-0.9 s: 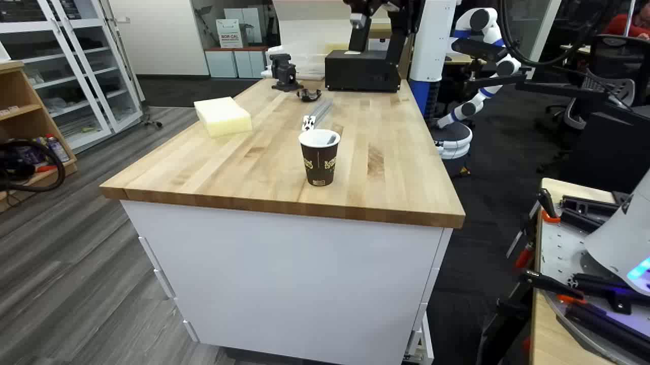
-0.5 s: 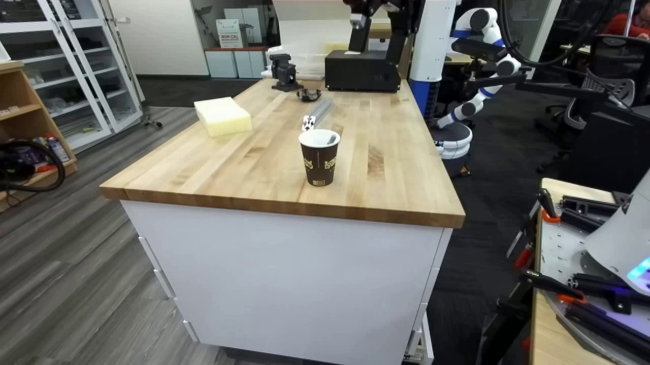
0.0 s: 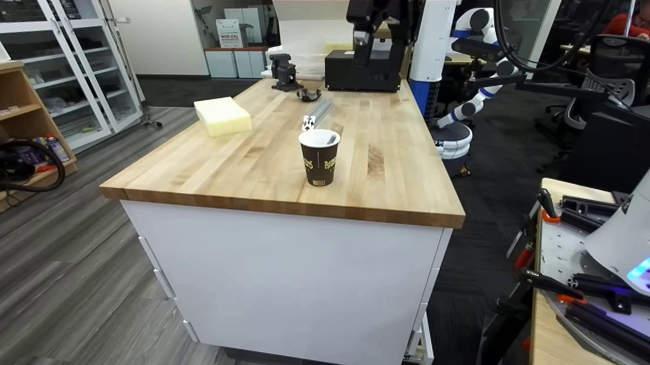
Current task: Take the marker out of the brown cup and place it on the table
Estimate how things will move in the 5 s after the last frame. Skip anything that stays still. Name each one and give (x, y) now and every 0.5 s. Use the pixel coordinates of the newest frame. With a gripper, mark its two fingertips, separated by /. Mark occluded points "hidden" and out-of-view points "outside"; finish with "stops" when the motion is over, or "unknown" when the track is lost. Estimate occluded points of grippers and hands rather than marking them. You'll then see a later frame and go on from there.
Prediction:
gripper: (390, 71)/(361, 66) (368, 96)/(343, 102) (341, 106)/(321, 121) (336, 116)/(318, 131) (327, 122)/(318, 130) (335, 121)/(321, 133) (342, 119)/(326, 136) (339, 123)/(324, 137) (337, 133)/(330, 140) (337, 137)/(335, 139) (337, 132)/(335, 134)

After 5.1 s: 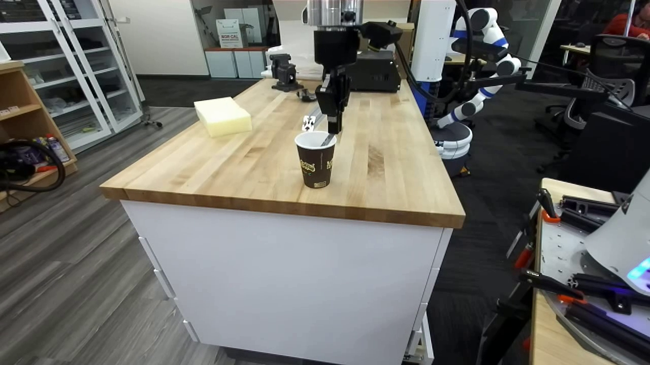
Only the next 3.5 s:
gray marker with black cap: (320, 152) (315, 143) (320, 127) (321, 99) (338, 82) (362, 92) (384, 159) (382, 162)
gripper: (335, 130)/(333, 132) (330, 121)/(328, 123) (335, 105)/(334, 107) (336, 72)/(334, 74) (352, 63)/(349, 65) (370, 61)/(367, 63) (379, 60)/(367, 66) (380, 50)/(356, 60)

